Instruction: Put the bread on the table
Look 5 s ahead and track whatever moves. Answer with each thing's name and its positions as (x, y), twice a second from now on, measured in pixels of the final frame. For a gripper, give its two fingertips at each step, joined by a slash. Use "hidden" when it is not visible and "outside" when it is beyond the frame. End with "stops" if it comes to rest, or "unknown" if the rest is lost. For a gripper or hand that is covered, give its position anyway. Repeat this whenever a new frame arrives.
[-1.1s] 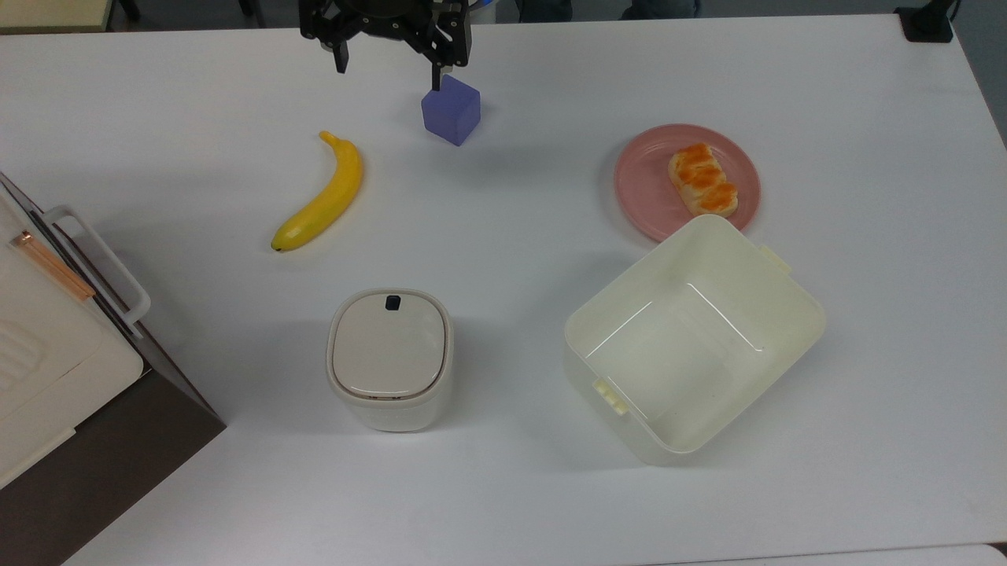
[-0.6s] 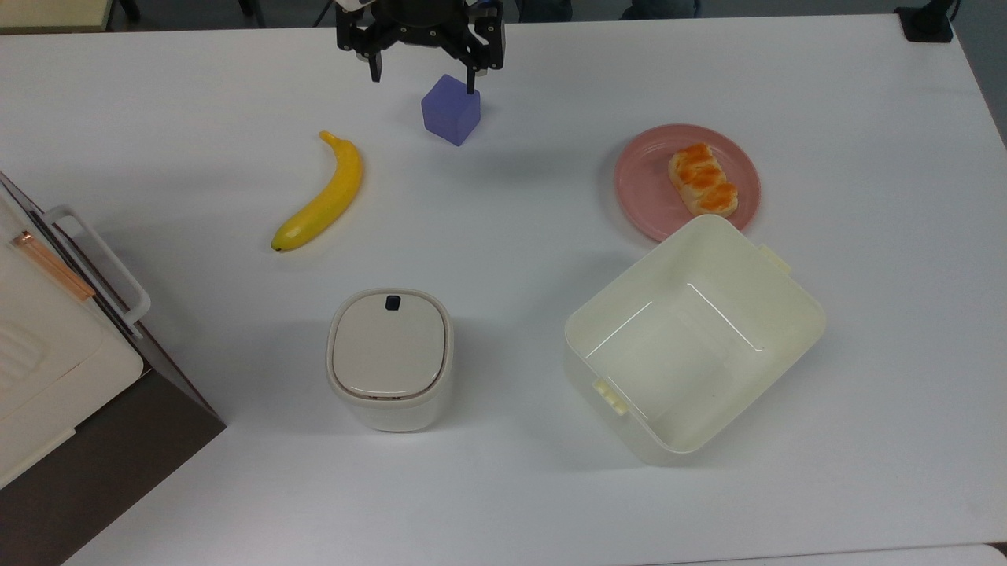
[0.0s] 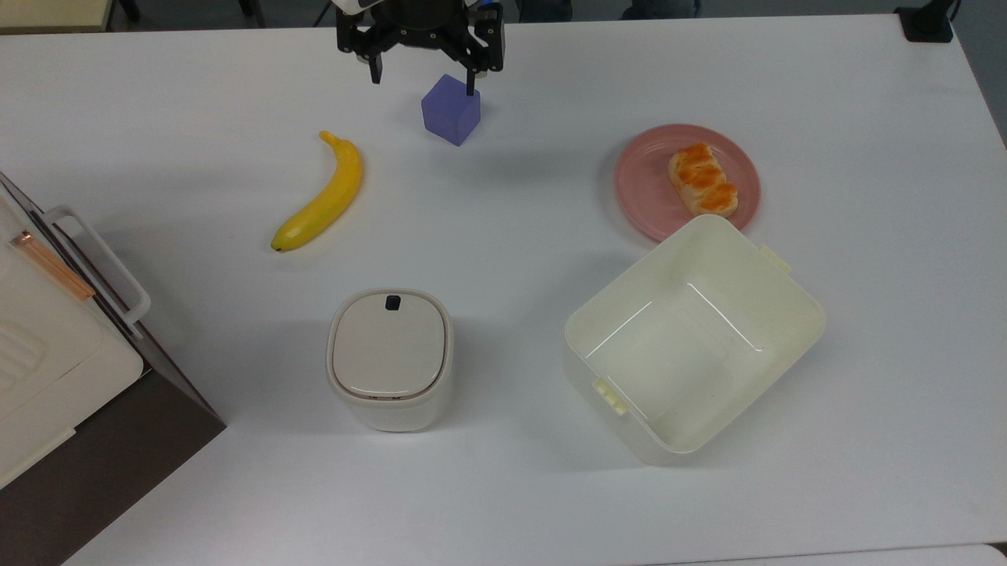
golden bread roll: (703, 181) (703, 181) (703, 181) (703, 181) (703, 181) (703, 181) (703, 181) (691, 179) (555, 198) (477, 229) (474, 242)
gripper: (383, 76)/(467, 87) (396, 85)/(480, 95) (410, 93)/(469, 100) (467, 94)/(549, 93) (613, 167)/(683, 156) (693, 165)/(754, 153) (684, 186)/(739, 176) (698, 186)/(720, 183) (566, 189)/(586, 188) (450, 226)/(478, 224) (425, 199)/(498, 197)

